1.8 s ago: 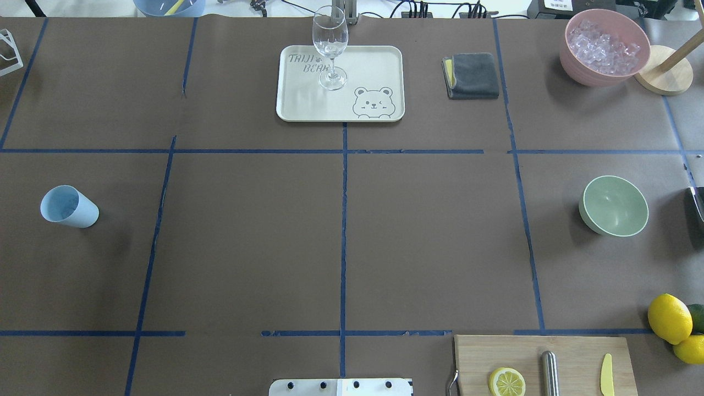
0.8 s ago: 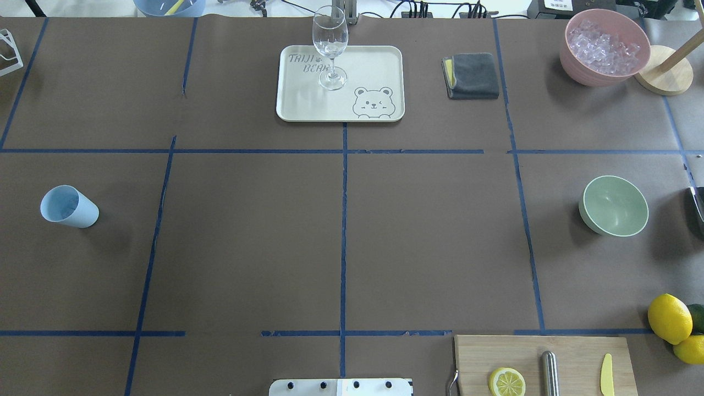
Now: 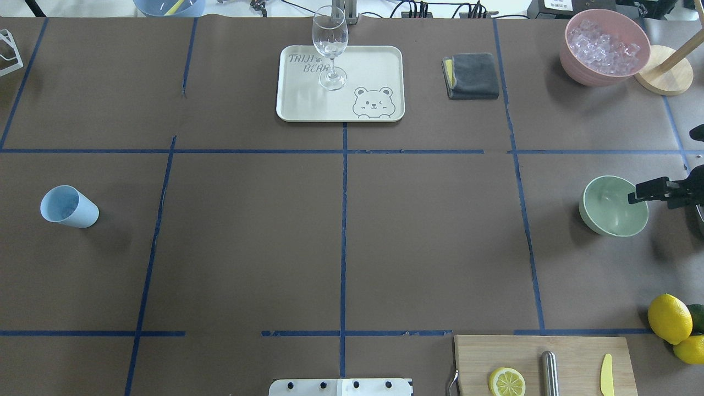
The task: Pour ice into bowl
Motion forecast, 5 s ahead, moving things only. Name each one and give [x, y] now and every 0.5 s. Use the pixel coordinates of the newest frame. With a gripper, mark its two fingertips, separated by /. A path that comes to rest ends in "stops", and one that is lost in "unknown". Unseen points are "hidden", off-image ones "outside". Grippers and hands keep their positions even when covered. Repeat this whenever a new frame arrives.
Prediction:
light blue cup: [69, 207] [69, 207] [69, 207] [69, 207] [69, 207] [69, 207] [69, 207] [69, 205] [68, 202] [69, 200] [84, 194]
green bowl: [614, 206] [614, 206] [608, 210] [549, 183] [472, 151] [360, 157] [316, 176] [289, 193] [275, 206] [270, 208] [265, 210]
robot's left gripper: outside outside outside outside outside/[21, 198] [6, 222]/[48, 224] [24, 217]/[66, 218] [42, 204]/[85, 204] [48, 199]/[91, 199] [58, 195]/[91, 195] [74, 178]/[105, 181]
robot's right gripper: [628, 199]/[664, 204] [623, 216]/[649, 218] [620, 216]/[622, 216] [584, 196]/[586, 197] [486, 166]/[488, 167] [387, 177]/[389, 179] [321, 200]/[324, 201] [307, 213]/[309, 214] [305, 219]/[308, 220] [296, 221]/[298, 221] [290, 224]/[293, 225]

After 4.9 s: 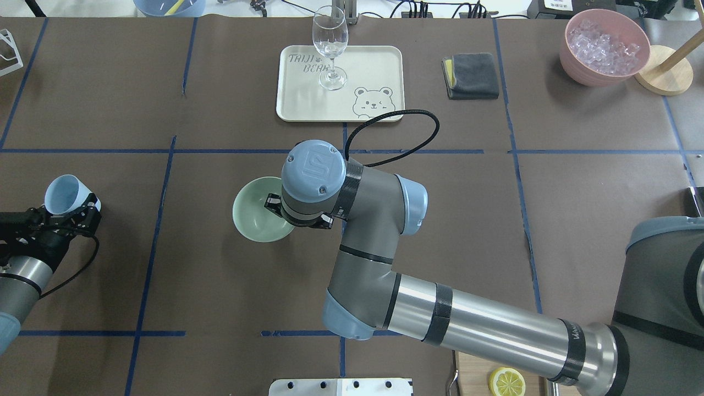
light blue cup: [72, 197] [114, 187] [156, 177] [184, 174] [197, 178] [206, 182] [202, 183] [198, 182] [194, 181] stops
robot's left gripper: [69, 183]/[101, 184] [89, 174]/[120, 176] [140, 167]/[171, 171] [188, 163]/[221, 172] [189, 159]/[221, 174] [192, 165]/[215, 182] [194, 166]/[206, 183] [196, 166]/[200, 182] [195, 164]/[193, 178] stops
robot's right gripper: [292, 223]/[294, 224] [278, 213]/[302, 221] [325, 194]/[366, 210] [382, 206]/[423, 217] [395, 207]/[437, 218] stops

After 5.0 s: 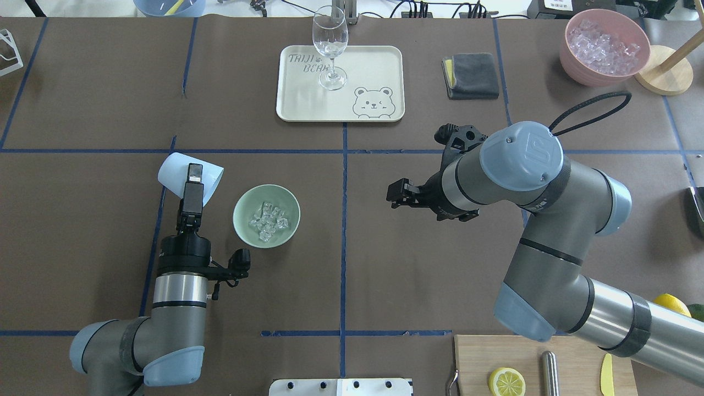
light blue cup: [190, 178] [193, 174] [206, 175] [211, 181] [189, 185] [131, 185] [78, 185] [51, 187] [36, 184] [25, 177] [29, 177]
robot's left gripper: [194, 163]/[190, 177] [194, 156]/[192, 171] [210, 156]/[209, 177] [210, 160]/[217, 186] [177, 166]/[200, 191] [120, 168]/[151, 190] [67, 174]/[101, 190] [42, 182]/[76, 191] [15, 175]/[50, 179] [11, 172]/[46, 175] [19, 172]/[54, 174]
robot's right gripper: [394, 204]/[435, 216] [394, 204]/[435, 215] [392, 203]/[434, 215] [391, 204]/[432, 215] [385, 203]/[426, 214] [359, 198]/[401, 210] [337, 202]/[378, 215] [330, 209]/[371, 222] [313, 210]/[355, 223] [279, 209]/[320, 221] [276, 214]/[315, 225]

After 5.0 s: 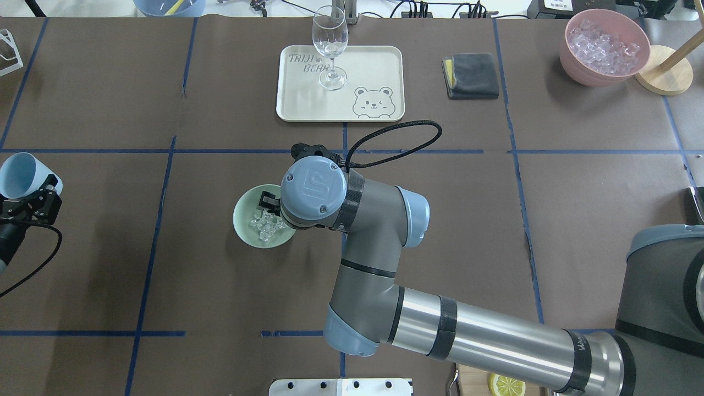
light blue cup: [29, 177] [38, 181] [47, 184] [54, 190] [61, 196] [68, 202] stops
green bowl: [266, 216] [263, 211] [260, 206] [266, 198] [271, 190] [278, 181] [319, 180] [380, 178] [436, 178] [496, 181] [587, 202]
clear ice cubes: [268, 221] [265, 214] [262, 206] [268, 199] [273, 191] [279, 184] [318, 182] [376, 181] [430, 181] [486, 184] [573, 204]
robot's left gripper: [19, 172]/[54, 174] [24, 174]/[58, 177] [34, 179]/[66, 180] [51, 190]/[82, 191] [46, 194]/[87, 196] [42, 193]/[86, 197] [27, 187]/[75, 193] [4, 157]/[56, 169] outside/[29, 131] outside/[7, 81] outside
robot's right gripper: [276, 214]/[315, 225] [284, 217]/[300, 222] [289, 215]/[291, 216] [289, 202]/[291, 203] [292, 197]/[294, 198] [307, 193]/[309, 194] [345, 190]/[347, 191] [414, 186]/[416, 186] [489, 182]/[491, 182] [556, 192]/[557, 192] [619, 204]/[621, 204]

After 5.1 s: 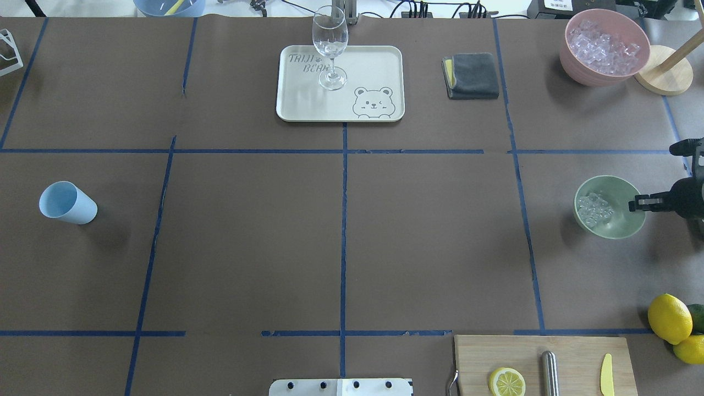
green bowl: [611, 207] [624, 212] stops
clear ice cubes: [595, 209] [609, 214] stops
robot's right gripper: [628, 207]/[630, 207] [643, 211]/[656, 212] [673, 206]/outside outside outside outside stops

